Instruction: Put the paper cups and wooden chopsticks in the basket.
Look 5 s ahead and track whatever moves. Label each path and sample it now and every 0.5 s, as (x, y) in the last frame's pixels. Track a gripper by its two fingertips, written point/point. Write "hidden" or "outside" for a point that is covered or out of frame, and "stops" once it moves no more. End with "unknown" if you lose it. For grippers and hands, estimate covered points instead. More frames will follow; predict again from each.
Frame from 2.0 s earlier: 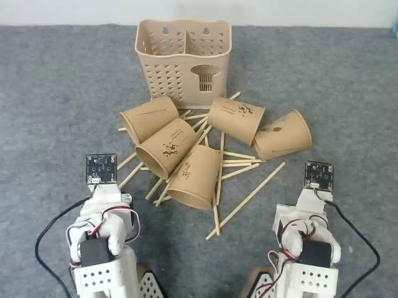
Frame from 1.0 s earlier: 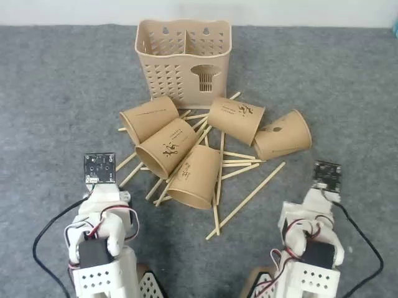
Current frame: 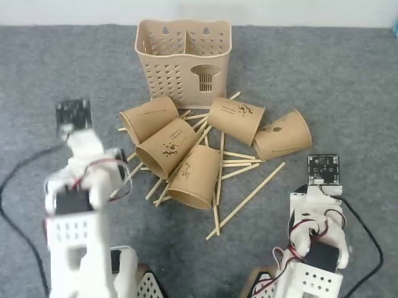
brown paper cup: (149, 119) (149, 119) (149, 119) (147, 120) (145, 121) (141, 123) (132, 133) (132, 133) (128, 132) (107, 127) (111, 124)
wooden chopstick: (169, 121) (169, 121) (169, 121) (169, 120) (169, 120) (169, 119) (169, 119) (169, 119) (169, 118) (168, 112) (168, 110)
left gripper: (101, 153)/(112, 151) (110, 133)/(126, 127) (123, 132)/(142, 116) (123, 132)/(140, 118) (124, 132)/(139, 120) (118, 126)/(132, 116) (95, 107)/(109, 97) (101, 132)/(120, 117) (108, 143)/(123, 131) (110, 140)/(117, 135) (104, 130)/(110, 127)

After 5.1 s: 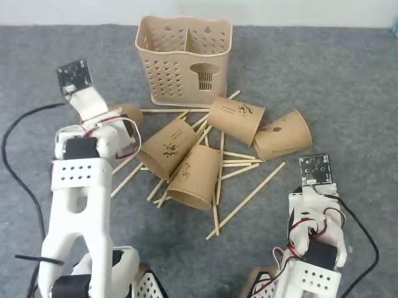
brown paper cup: (113, 124) (113, 126) (95, 142) (98, 152) (102, 158) (102, 158) (102, 158) (101, 152) (103, 156) (100, 152) (94, 96)
wooden chopstick: (149, 143) (149, 143) (149, 143) (149, 143) (149, 143) (149, 143) (149, 143) (149, 143) (149, 151) (150, 156) (150, 156)
left gripper: (103, 128)/(109, 125) (99, 107)/(105, 104) (99, 83)/(108, 81) (55, 113)/(68, 107) (46, 164)/(58, 155) (57, 169)/(69, 159) (67, 174)/(80, 163) (74, 158)/(88, 147) (77, 154)/(89, 143) (77, 140)/(83, 136) (80, 86)/(85, 84)
right gripper: (299, 186)/(304, 186) (299, 186)/(304, 186) (299, 186)/(304, 186) (300, 177)/(305, 176) (283, 158)/(289, 156) (260, 165)/(265, 163) (237, 172)/(242, 169) (235, 174)/(240, 171) (235, 174)/(240, 171) (242, 174)/(247, 172) (245, 173)/(249, 171)

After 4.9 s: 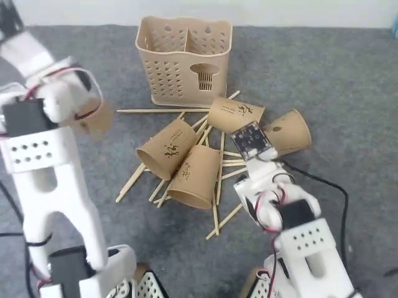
brown paper cup: (85, 110) (127, 36) (147, 32) (166, 29) (186, 30) (204, 44) (206, 47) stops
brown paper cup: (195, 178) (195, 178) (195, 178) (195, 178) (195, 178) (195, 178) (195, 178) (195, 178) (195, 178) (191, 187) (190, 175)
brown paper cup: (167, 148) (167, 148) (167, 148) (167, 148) (167, 148) (167, 148) (167, 148) (167, 148) (167, 148) (157, 143) (133, 133)
left gripper: (69, 98)/(74, 95) (125, 39)/(130, 38) (146, 33)/(151, 33) (167, 27)/(172, 27) (184, 22)/(195, 22) (164, 25)/(197, 18) (64, 39)/(96, 24) (41, 113)/(73, 97) (75, 156)/(96, 146) stops
right gripper: (245, 174)/(250, 171) (243, 172)/(248, 170) (242, 171)/(247, 169) (242, 171)/(247, 169) (241, 170)/(246, 168) (239, 172)/(244, 169) (226, 179)/(235, 172) (196, 217)/(216, 180) (192, 208)/(210, 172) (199, 195)/(207, 180) (205, 168)/(210, 163)

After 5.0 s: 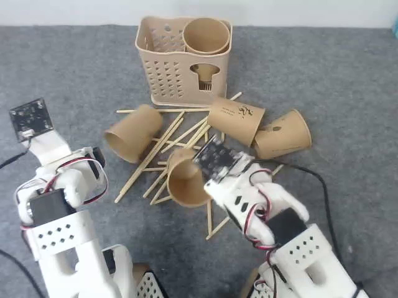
brown paper cup: (190, 179) (201, 117) (204, 71) (208, 21) (208, 23) stops
brown paper cup: (133, 133) (125, 129) (127, 132) (127, 132) (127, 132) (127, 132) (127, 132) (127, 132) (127, 132) (127, 131) (130, 130)
left gripper: (76, 159)/(97, 148) (66, 162)/(85, 149) (72, 157)/(90, 144) (81, 151)/(99, 137) (83, 151)/(101, 138) (85, 151)/(103, 139) (90, 149)/(110, 142) (99, 144)/(119, 137) (106, 141)/(123, 130) (111, 139)/(124, 127) (115, 136)/(124, 125)
right gripper: (204, 173)/(209, 168) (219, 101)/(225, 98) (224, 54)/(230, 51) (228, 4)/(234, 1) (228, 5)/(237, 2) (229, 6)/(239, 2) (263, 19)/(273, 13) (292, 78)/(299, 71) (286, 134)/(292, 129) (276, 156)/(282, 153) (273, 156)/(278, 154)

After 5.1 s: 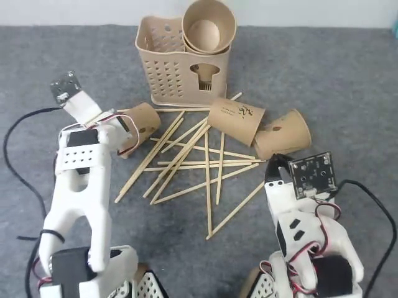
brown paper cup: (208, 26) (208, 26) (208, 26) (208, 26) (208, 26) (208, 26) (208, 26) (208, 26) (206, 20) (206, 29) (206, 39)
brown paper cup: (131, 129) (129, 129) (129, 129) (118, 130) (106, 131) (95, 131) (89, 127) (81, 126) (79, 126) (81, 119) (86, 105)
left gripper: (116, 135)/(124, 125) (99, 127)/(111, 116) (109, 129)/(121, 114) (105, 129)/(115, 119) (102, 130)/(110, 124) (97, 129)/(103, 127) (86, 120)/(91, 118) (77, 120)/(82, 118) (76, 120)/(81, 119) (78, 113)/(83, 111) (83, 100)/(88, 98)
right gripper: (272, 156)/(277, 154) (270, 158)/(275, 156) (270, 158)/(275, 156) (270, 156)/(275, 154) (269, 153)/(275, 151) (264, 145)/(270, 143) (239, 117)/(244, 114) (218, 80)/(224, 78) (207, 47)/(213, 44) (225, 42)/(231, 39) (248, 58)/(254, 56)

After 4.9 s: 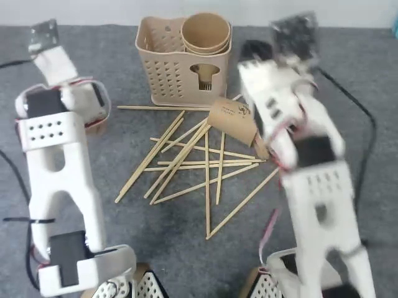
brown paper cup: (82, 112) (101, 78) (137, 23) (190, 9) (194, 16) (197, 22) (201, 29) (205, 35) stops
left gripper: (80, 106)/(85, 104) (95, 76)/(100, 75) (134, 27)/(139, 27) (180, 11)/(185, 11) (189, 17)/(195, 18) (190, 24)/(200, 24) (160, 34)/(179, 31) (129, 45)/(159, 37) (142, 113)/(165, 114) (130, 136)/(151, 134) (127, 139)/(148, 137)
right gripper: (244, 43)/(251, 41) (261, 117)/(266, 115) (247, 142)/(252, 140) (246, 142)/(251, 140) (246, 142)/(251, 140) (248, 141)/(253, 139) (258, 140)/(264, 137) (269, 138)/(275, 135) (270, 130)/(283, 129) (263, 127)/(279, 125) (257, 129)/(272, 126)

